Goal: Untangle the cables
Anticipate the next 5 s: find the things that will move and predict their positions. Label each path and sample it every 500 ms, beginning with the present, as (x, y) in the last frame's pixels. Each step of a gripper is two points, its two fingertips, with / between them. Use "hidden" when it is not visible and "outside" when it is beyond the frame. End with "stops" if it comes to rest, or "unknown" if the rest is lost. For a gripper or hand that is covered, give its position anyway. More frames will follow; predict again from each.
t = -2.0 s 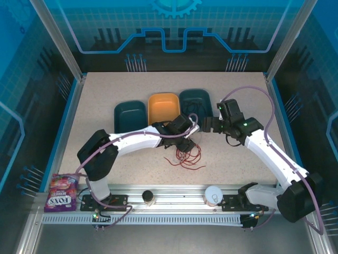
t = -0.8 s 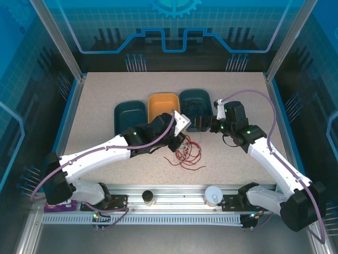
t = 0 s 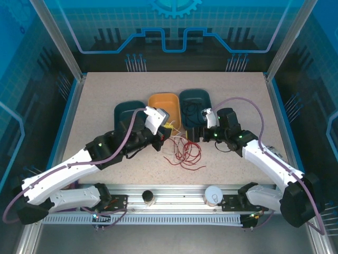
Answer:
white cable: (176, 139) (171, 131) (167, 121) (166, 115) (166, 114) (156, 105) (153, 101) (160, 106) (166, 111) (168, 115) (168, 120)
robot's left gripper: (172, 127)/(172, 127) (166, 120)/(166, 120) (159, 108)/(159, 108) (158, 97)/(158, 98) (157, 97)/(157, 97) (151, 96)/(151, 96) (126, 85)/(127, 85) (146, 76)/(146, 76) (162, 84)/(162, 84) (166, 104)/(167, 104) (157, 108)/(168, 108)
robot's right gripper: (187, 133)/(197, 131) (186, 131)/(197, 128) (179, 137)/(189, 133) (178, 145)/(186, 139) (175, 146)/(182, 139) (176, 140)/(178, 138) (183, 143)/(186, 141) (185, 141)/(190, 138) (189, 140)/(196, 137) (188, 141)/(195, 139) (184, 142)/(191, 140)

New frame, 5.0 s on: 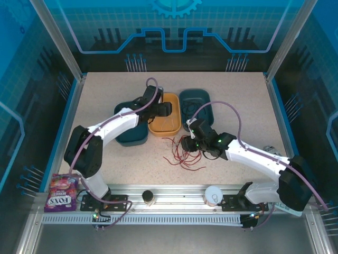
white cable: (177, 145) (177, 145) (177, 145) (177, 145) (170, 142) (165, 138) (171, 137) (176, 136) (175, 135) (175, 135) (172, 128)
white cable: (178, 147) (178, 147) (178, 147) (177, 147) (171, 145) (167, 142) (173, 143) (177, 143) (177, 143) (175, 146) (174, 148)
red cable: (176, 148) (176, 148) (176, 148) (175, 148) (170, 147) (165, 146) (167, 144) (169, 143) (169, 143) (167, 144) (165, 144)
red cable: (184, 149) (184, 149) (184, 149) (184, 149) (178, 150) (172, 151) (175, 150) (177, 149) (177, 149) (175, 149) (174, 149)
robot's left gripper: (157, 108)/(168, 108) (139, 111)/(157, 109) (124, 125)/(142, 121) (123, 129)/(141, 124) (122, 131)/(140, 126) (120, 130)/(137, 125) (138, 129)/(154, 128) (165, 129)/(176, 133) (168, 132)/(175, 135) (174, 132)/(174, 132) (174, 126)/(174, 127)
robot's right gripper: (184, 142)/(191, 140) (183, 147)/(188, 145) (180, 148)/(185, 146) (180, 147)/(181, 146) (173, 141)/(173, 141) (171, 131)/(171, 131) (179, 127)/(179, 127) (181, 133)/(181, 132) (181, 132)/(181, 132) (179, 139)/(185, 136) (174, 145)/(182, 141)

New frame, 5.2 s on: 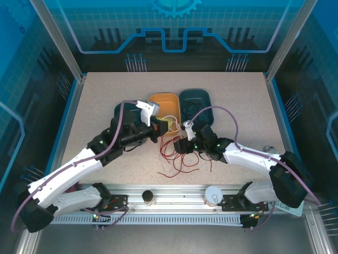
white cable: (170, 124) (170, 115) (170, 108) (170, 110) (170, 113) stops
robot's left gripper: (171, 122)/(171, 122) (161, 103)/(162, 103) (164, 97)/(164, 97) (165, 98)/(165, 98) (161, 101)/(168, 100) (150, 106)/(165, 102) (144, 127)/(161, 123) (139, 141)/(156, 136) (135, 141)/(150, 135) (153, 142)/(164, 141) (160, 145)/(165, 145)
robot's right gripper: (175, 145)/(183, 141) (184, 138)/(199, 132) (188, 133)/(206, 126) (190, 131)/(207, 124) (189, 131)/(207, 125) (182, 137)/(196, 131) (175, 150)/(185, 145) (172, 154)/(180, 151) (176, 153)/(178, 152) (184, 146)/(185, 146) (187, 142)/(187, 142)

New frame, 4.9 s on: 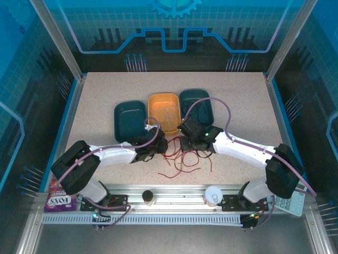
white cable: (178, 147) (178, 147) (180, 145) (180, 142) (181, 140) (179, 138) (178, 136) (178, 132) (181, 119) (187, 109) (181, 101)
red cable: (166, 147) (166, 147) (169, 147) (169, 146) (170, 145) (170, 143) (169, 141) (169, 143) (169, 145) stops
robot's left gripper: (159, 144)/(165, 144) (164, 145)/(164, 145) (166, 148)/(167, 148) (162, 151)/(167, 152) (157, 144)/(172, 145) (161, 130)/(173, 134) (166, 135)/(166, 135) (164, 141)/(164, 141) (164, 147)/(164, 147) (163, 148)/(163, 148) (161, 148)/(161, 148)
robot's right gripper: (186, 143)/(187, 143) (187, 142)/(188, 142) (190, 140)/(190, 140) (192, 135)/(192, 135) (191, 128)/(191, 128) (183, 125)/(184, 125) (181, 122)/(181, 122) (186, 115)/(186, 115) (190, 99)/(190, 99) (199, 87)/(199, 87) (186, 74)/(187, 74)

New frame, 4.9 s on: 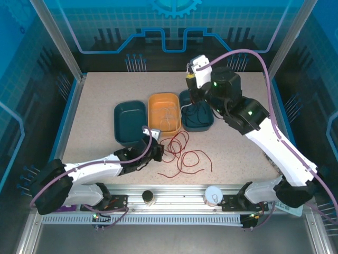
white cable: (184, 102) (167, 98) (163, 106) (164, 112) (164, 115) stops
red cable: (167, 147) (166, 148) (166, 148) (166, 148) (166, 148) (166, 147) (168, 143) (170, 137) (170, 130) (167, 123) (151, 112)
robot's left gripper: (162, 146)/(162, 146) (160, 149)/(160, 149) (161, 148)/(161, 148) (161, 148)/(161, 148) (161, 148)/(161, 148) (161, 148)/(161, 148) (161, 142)/(161, 142) (163, 134)/(163, 134) (167, 129)/(167, 129) (161, 119)/(161, 119) (136, 104)/(136, 104)
robot's right gripper: (189, 76)/(189, 76) (169, 71)/(169, 71) (162, 80)/(162, 80) (167, 100)/(167, 99) (162, 107)/(164, 105) (160, 109)/(172, 102) (173, 109)/(190, 101) (189, 114)/(208, 109) (196, 114)/(213, 110) (199, 115)/(217, 109) (203, 115)/(221, 111)

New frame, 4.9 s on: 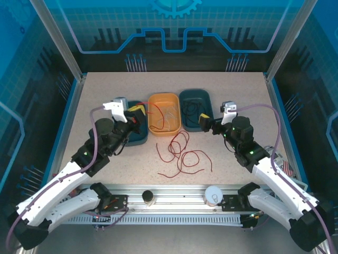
red cable: (155, 114) (136, 104) (129, 107) (134, 117) (136, 117) (136, 117) (136, 116) (136, 114) (137, 113) stops
dark teal tray: (131, 123) (131, 123) (131, 123) (131, 123) (131, 123) (131, 123) (131, 122) (131, 121) (131, 119) (131, 117) (132, 116)
robot's left gripper: (142, 107)/(142, 107) (124, 100)/(124, 100) (119, 111)/(120, 111) (125, 122)/(125, 122) (128, 122)/(128, 122) (129, 115)/(129, 115) (133, 110)/(133, 110) (137, 106)/(137, 106) (141, 100)/(141, 100) (135, 107)/(135, 107) (129, 119)/(132, 116)
robot's right gripper: (203, 115)/(222, 111) (202, 115)/(221, 111) (203, 112)/(222, 109) (204, 112)/(224, 110) (205, 112)/(225, 110) (204, 112)/(224, 110) (204, 112)/(224, 110) (204, 113)/(224, 111) (204, 113)/(224, 111) (205, 114)/(225, 112) (208, 124)/(228, 124)

